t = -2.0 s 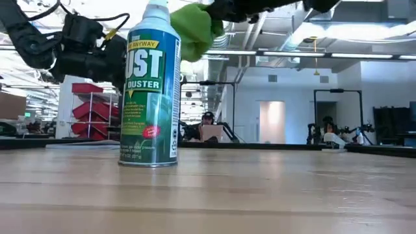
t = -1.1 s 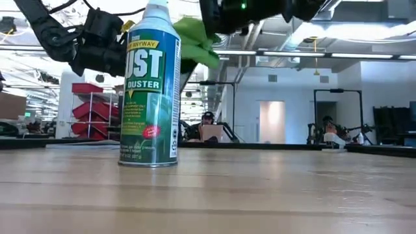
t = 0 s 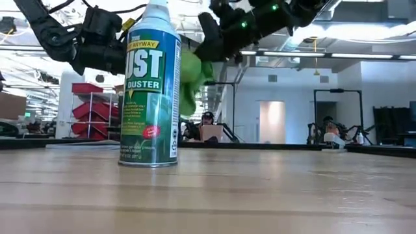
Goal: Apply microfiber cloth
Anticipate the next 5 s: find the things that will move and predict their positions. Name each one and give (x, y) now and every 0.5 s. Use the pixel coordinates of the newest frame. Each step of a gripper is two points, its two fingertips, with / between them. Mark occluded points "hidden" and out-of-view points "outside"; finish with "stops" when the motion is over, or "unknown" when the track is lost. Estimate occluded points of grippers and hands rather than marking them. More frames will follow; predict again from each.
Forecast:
green microfiber cloth: (187, 79) (187, 55) (191, 71) (204, 32) (240, 11) (286, 36) (287, 71) (288, 107) (294, 125) (304, 132) (315, 138)
air duster spray can: (151, 82) (151, 82) (151, 82) (151, 82) (156, 81) (164, 81) stops
smartphone in pink case: (177, 62) (176, 62) (168, 62) (150, 64) (143, 64) (142, 64) (142, 64) (142, 65) (142, 66) (142, 68) (142, 70)
left gripper: (170, 62)/(168, 69) (169, 62)/(167, 69) (162, 62)/(160, 70) (147, 67)/(145, 73) (141, 68)/(138, 73) (141, 68)/(138, 74) (141, 69)/(138, 74) (141, 70)/(138, 75) (141, 71)/(138, 77) (141, 73)/(138, 79) (141, 75)/(138, 81)
right gripper: (192, 54)/(196, 59) (196, 32)/(200, 38) (200, 44)/(205, 49) (209, 23)/(213, 29) outside (312, 7)/(317, 7) (309, 40)/(314, 42) (307, 73)/(312, 78) (315, 83)/(322, 90) (331, 77)/(341, 88) (347, 72)/(359, 85)

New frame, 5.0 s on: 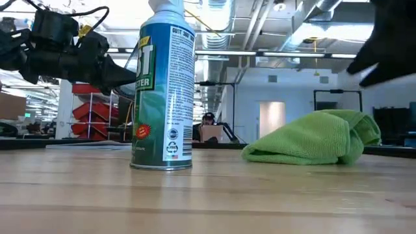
smartphone in pink case: (142, 70) (142, 70) (143, 73) hidden hidden hidden (189, 116) (192, 105) (191, 92) (191, 78) (192, 69)
left gripper: (141, 75)/(138, 81) (141, 75)/(138, 81) (142, 78)/(139, 83) (149, 97)/(146, 102) (156, 115)/(152, 121) (174, 117)/(170, 123) (181, 116)/(178, 122) (181, 105)/(178, 112) (180, 89)/(178, 96) (178, 73)/(177, 80) (180, 61)/(178, 68)
right gripper: (347, 72)/(359, 85) (324, 44)/(334, 55) (292, 99)/(306, 105) (264, 97)/(275, 103) (235, 96)/(245, 101) (236, 97)/(246, 103) (236, 100)/(245, 106) (233, 97)/(241, 104) (229, 86)/(235, 94) (224, 74)/(229, 83) (229, 61)/(232, 71)

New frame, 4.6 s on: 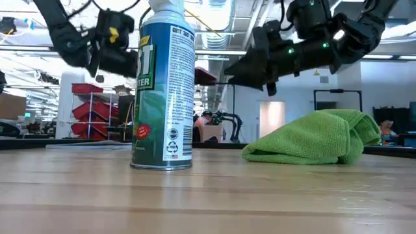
smartphone in pink case: (190, 75) (192, 67) (195, 58) (199, 48) (204, 38) (207, 31) (211, 26) (210, 28) (210, 30) (211, 33) (213, 36)
left gripper: (178, 70)/(177, 77) (180, 58)/(178, 66) (183, 47)/(180, 55) (189, 38)/(185, 45) (195, 29)/(190, 36) (199, 23)/(193, 30) (201, 19)/(195, 27) (202, 20)/(196, 29) (203, 22)/(197, 30) (203, 21)/(201, 28) (202, 18)/(203, 26)
right gripper: (224, 72)/(228, 81) (230, 58)/(233, 69) (235, 46)/(236, 57) (231, 38)/(232, 50) (226, 30)/(228, 43) (225, 26)/(226, 39) (227, 23)/(225, 37) (222, 27)/(220, 40) (212, 27)/(209, 37) (212, 29)/(209, 35) (215, 34)/(213, 36)

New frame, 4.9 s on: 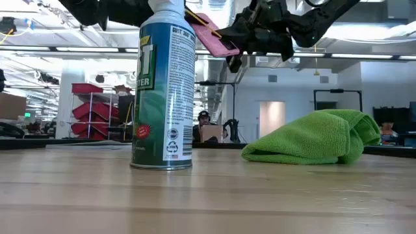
smartphone in pink case: (212, 35) (215, 42) (218, 49) (223, 59) (237, 50) (251, 34) (266, 21) (271, 14) (274, 8) (276, 13) (280, 27)
left gripper: (203, 19)/(205, 26) (195, 16)/(194, 26) (187, 12)/(182, 25) (180, 22)/(171, 39) (173, 62)/(162, 76) (173, 63)/(164, 74) (173, 79)/(163, 89) (176, 102)/(167, 109) (180, 125)/(171, 129) (225, 137)/(213, 139) (241, 140)/(229, 142)
right gripper: (214, 33)/(212, 34) (217, 40)/(217, 41) (219, 48)/(221, 48) (224, 58)/(228, 57) (236, 50)/(240, 48) (249, 34)/(253, 33) (265, 20)/(268, 18) (270, 13)/(274, 11) (272, 8)/(276, 7) (274, 13)/(278, 11) (278, 27)/(282, 24)

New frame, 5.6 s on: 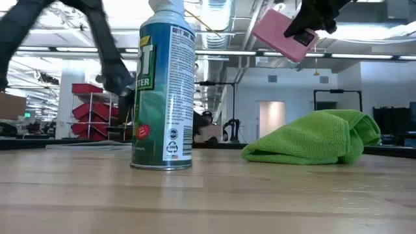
smartphone in pink case: (285, 36) (280, 73) (266, 77) (253, 81) (242, 84) (242, 84) (242, 83) (246, 77) (258, 64) (263, 58) (264, 60)
left gripper: (211, 122)/(200, 133) (182, 58)/(172, 66) outside outside outside (187, 3)/(164, 0) (182, 0)/(160, 0) outside outside outside outside
right gripper: (284, 35)/(288, 33) (276, 73)/(280, 70) (263, 77)/(267, 74) (250, 81)/(254, 79) (240, 84)/(244, 82) (239, 84)/(243, 81) (239, 84)/(243, 81) (244, 78)/(247, 75) (255, 65)/(259, 62) (260, 60)/(264, 57) (260, 62)/(264, 59)

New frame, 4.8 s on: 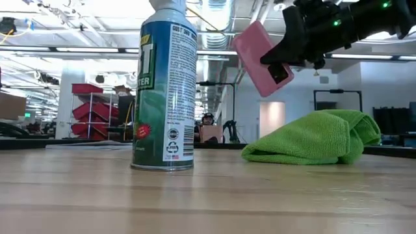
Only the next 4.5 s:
smartphone in pink case: (263, 59) (264, 61) (264, 62) (264, 62) (264, 62) (264, 62) (264, 63) (264, 63) (266, 68) (269, 77)
left gripper: outside outside outside (188, 0)/(163, 0) (187, 0)/(163, 0) (187, 1)/(163, 0) (189, 5)/(164, 1) (191, 9)/(167, 2) (191, 6)/(166, 3) (190, 3)/(164, 3)
right gripper: (260, 61)/(264, 58) (261, 63)/(265, 60) (261, 64)/(265, 61) (261, 64)/(265, 61) (261, 64)/(265, 61) (261, 64)/(265, 61) (261, 64)/(265, 62) (261, 65)/(265, 62) (263, 70)/(267, 68) (265, 79)/(269, 76)

